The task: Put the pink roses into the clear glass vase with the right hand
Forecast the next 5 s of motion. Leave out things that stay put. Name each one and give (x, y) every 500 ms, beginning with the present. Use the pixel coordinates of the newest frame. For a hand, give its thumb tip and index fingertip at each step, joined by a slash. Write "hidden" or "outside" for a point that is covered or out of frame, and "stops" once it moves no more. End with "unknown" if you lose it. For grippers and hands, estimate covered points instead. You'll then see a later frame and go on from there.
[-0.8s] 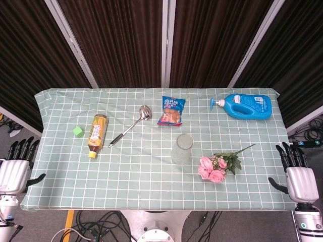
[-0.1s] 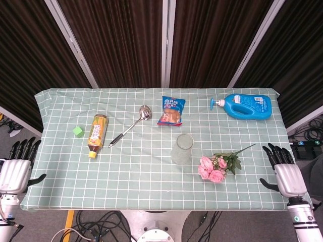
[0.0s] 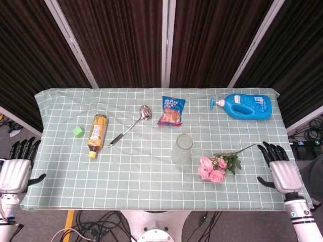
pink rose bouquet: (221, 165) (221, 165) (221, 165) (221, 165) (222, 163) (229, 158) (242, 145) (247, 132) (240, 130) (230, 127) (216, 126)
left robot hand: (45, 175)/(40, 141) (44, 175)/(39, 141) (42, 175)/(37, 141) (40, 175)/(35, 141) (39, 175)/(34, 141) (39, 174)/(34, 140) (40, 175)/(35, 141) (41, 176)/(37, 142) (40, 176)/(36, 142) (40, 176)/(36, 143) (38, 177)/(34, 144)
right robot hand: (258, 177)/(258, 145) (239, 176)/(229, 146) (224, 176)/(208, 149) (220, 175)/(203, 151) (219, 170)/(206, 152) (225, 162)/(216, 151) (239, 146)/(231, 134) (246, 129)/(240, 116) (239, 124)/(233, 112) (228, 125)/(222, 114) (214, 128)/(208, 119)

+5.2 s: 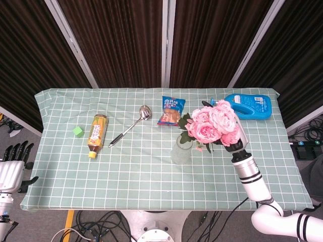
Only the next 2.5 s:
pink rose bouquet: (211, 125) (197, 129) (192, 133) (190, 137) (194, 132) (195, 129)
right robot hand: (209, 129)/(203, 120) (197, 133)/(191, 126) (192, 137)/(186, 129) (189, 142)/(181, 122) (201, 147)/(203, 110) (226, 156)/(236, 114)

